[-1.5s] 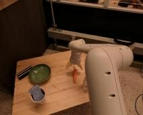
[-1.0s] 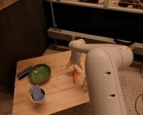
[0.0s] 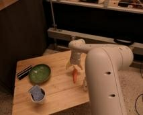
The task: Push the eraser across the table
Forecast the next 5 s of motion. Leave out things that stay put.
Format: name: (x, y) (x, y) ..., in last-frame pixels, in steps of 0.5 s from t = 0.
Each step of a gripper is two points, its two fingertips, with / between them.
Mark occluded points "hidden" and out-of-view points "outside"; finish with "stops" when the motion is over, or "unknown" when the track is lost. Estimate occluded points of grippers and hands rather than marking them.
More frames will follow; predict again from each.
robot's right gripper: (80, 69)/(66, 69) (80, 69)/(66, 69) (78, 68)/(65, 68) (69, 58)/(54, 60) (66, 57)/(51, 59) (65, 56)/(51, 59) (54, 53)/(41, 58) (38, 49)/(27, 56) (23, 54)/(21, 56) (20, 60)/(19, 61) (20, 63)/(19, 64)

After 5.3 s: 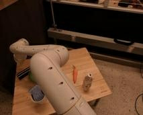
black eraser with white stripes: (25, 72) (25, 72) (25, 72) (25, 73) (25, 73) (28, 74) (31, 73) (36, 72) (40, 72) (44, 73) (46, 73)
green bowl: (40, 74) (40, 74) (40, 74) (40, 74) (40, 74) (42, 75) (44, 75) (47, 76) (50, 77) (53, 79) (55, 80)
robot's right gripper: (20, 63)/(19, 64) (21, 65)/(20, 66) (22, 67)/(21, 68) (22, 69)/(22, 70) (23, 71)/(22, 71) (25, 71)/(24, 71) (28, 70)/(28, 71) (34, 69)/(33, 70) (38, 69)/(38, 69) (41, 71)/(41, 71) (42, 72)/(42, 72)

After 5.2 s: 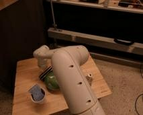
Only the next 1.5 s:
black eraser with white stripes: (46, 73) (51, 74) (55, 75) (57, 77)
green bowl: (55, 80) (59, 82) (62, 84) (64, 87)
robot's right gripper: (45, 71)/(44, 71) (50, 70)/(50, 71) (52, 73)/(52, 73) (55, 74)/(55, 74)

